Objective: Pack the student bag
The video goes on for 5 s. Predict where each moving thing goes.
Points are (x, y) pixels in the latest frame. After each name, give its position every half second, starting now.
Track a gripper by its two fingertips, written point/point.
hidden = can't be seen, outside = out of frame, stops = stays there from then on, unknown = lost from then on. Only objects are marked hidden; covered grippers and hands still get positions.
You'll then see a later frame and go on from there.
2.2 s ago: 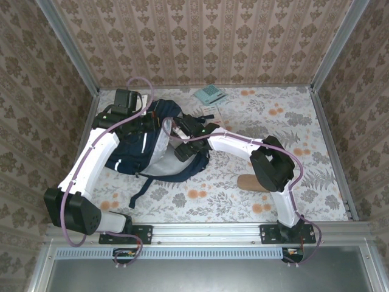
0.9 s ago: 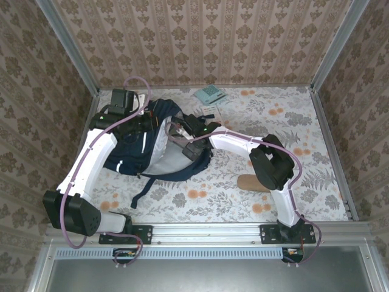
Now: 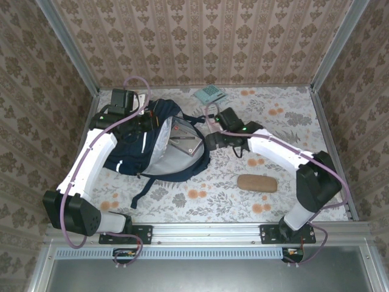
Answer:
tan glasses case: (257, 183) (257, 183) (257, 183) (255, 179) (253, 177) (252, 184) (251, 190) (248, 192) (232, 181) (216, 171) (201, 162)
robot's right gripper: (212, 142)/(232, 135) (236, 165)/(256, 172) (244, 183)/(264, 193) (239, 170)/(260, 179) (236, 161)/(257, 167) (239, 171)/(260, 175) (236, 180)/(258, 183) (236, 187)/(257, 189) (239, 196)/(258, 195) (232, 186)/(245, 184) (190, 165)/(201, 162)

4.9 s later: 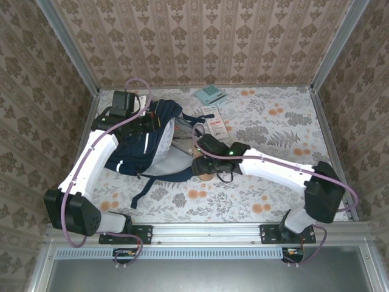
tan glasses case: (203, 162) (191, 160) (178, 158) (173, 157) stops
white stationery packet with barcode: (215, 123) (215, 123) (215, 123) (216, 124) (216, 125) (217, 127) (219, 132) (219, 134) (219, 135) (218, 142) (218, 142)
robot's right gripper: (198, 168)/(210, 165) (168, 157)/(178, 152) (167, 159)/(181, 150) (175, 154)/(191, 145) (215, 127)/(220, 127) (215, 132)/(218, 132) (221, 151)/(230, 150) (216, 152)/(227, 147) (221, 153)/(225, 150) (225, 151)/(225, 151) (216, 140)/(216, 140)

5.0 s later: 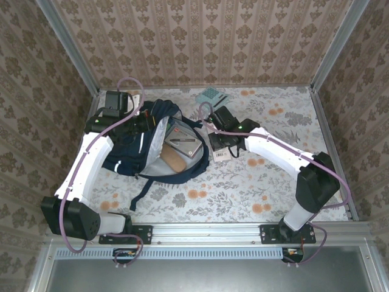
tan glasses case: (173, 158) (173, 158) (172, 158) (171, 159) (171, 159) (171, 159) (170, 160) (170, 160) (168, 161) stops
white stationery packet with barcode: (218, 142) (218, 142) (218, 142) (216, 141) (216, 142) (217, 141) (205, 146) (189, 153) (169, 162) (162, 161) (159, 159)
robot's right gripper: (217, 140)/(217, 140) (215, 139)/(222, 138) (214, 153)/(224, 151) (212, 160)/(222, 156) (217, 159)/(219, 158) (220, 156)/(220, 156) (215, 143)/(215, 143) (191, 163)/(191, 163) (173, 167)/(173, 167) (162, 170)/(167, 162) (183, 152)/(191, 146)

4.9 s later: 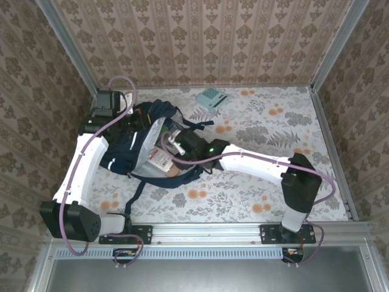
teal calculator: (212, 99) (212, 99) (212, 99) (212, 99) (212, 99) (211, 100) (209, 105) (204, 105) (193, 120) (182, 135) (173, 147)
robot's right gripper: (177, 159)/(184, 152) (210, 124)/(219, 125) (213, 110)/(220, 115) (215, 105)/(219, 111) (214, 106)/(216, 109) (215, 108)/(216, 110) (218, 109)/(219, 111) (214, 114)/(215, 115) (191, 144)/(192, 145) (184, 152)/(185, 153) (181, 156)/(186, 158)

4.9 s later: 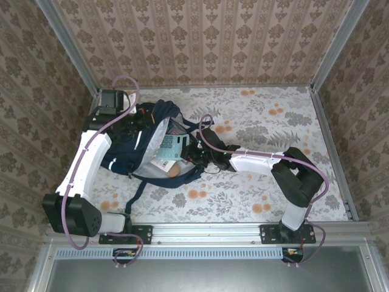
navy backpack: (152, 144) (154, 144) (157, 144) (171, 142) (180, 142) stops
tan glasses case: (167, 162) (169, 161) (174, 159) (193, 156) hidden hidden hidden hidden hidden hidden hidden
white stationery packet with barcode: (159, 159) (161, 158) (167, 156) (185, 154) hidden hidden hidden hidden hidden hidden hidden
teal calculator: (173, 147) (174, 147) (180, 144) (198, 141) hidden hidden hidden hidden hidden hidden hidden
grey notebook: (179, 146) (181, 145) (185, 144) (203, 141) hidden hidden hidden hidden hidden hidden hidden
robot's left gripper: (153, 121)/(153, 120) (156, 121)/(156, 120) (164, 122)/(164, 122) (182, 122)/(182, 122) (198, 121)/(204, 120) (169, 150)/(176, 148) (152, 180)/(159, 174) (154, 182)/(161, 174) (158, 174)/(158, 173) (158, 170)/(158, 170) (158, 169)/(159, 169)
robot's right gripper: (182, 155)/(185, 157) (187, 155)/(200, 158) (199, 156)/(209, 158) (218, 152)/(219, 152) (229, 147)/(238, 150) (233, 139)/(244, 142) (205, 164)/(216, 163) (187, 180)/(198, 177) (175, 188)/(186, 184) (171, 185)/(179, 183) (169, 182)/(176, 181)

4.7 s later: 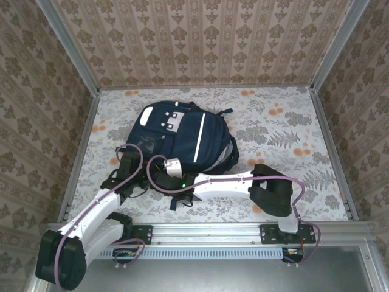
robot's left gripper: (158, 170)/(158, 170) (159, 169)/(159, 169) (159, 169)/(159, 169) (158, 168)/(158, 168) (157, 163)/(157, 163) (160, 162)/(160, 162) (160, 163)/(160, 163) (160, 162)/(160, 162) (161, 161)/(161, 161) (161, 161)/(161, 161) (156, 161)/(156, 161)
robot's right gripper: (168, 182)/(175, 181) (169, 180)/(176, 179) (172, 177)/(173, 177) (180, 176)/(180, 176) (184, 176)/(188, 176) (171, 172)/(176, 172) (170, 171)/(176, 171) (173, 173)/(179, 173) (173, 169)/(173, 169) (180, 172)/(180, 172) (206, 175)/(206, 175)

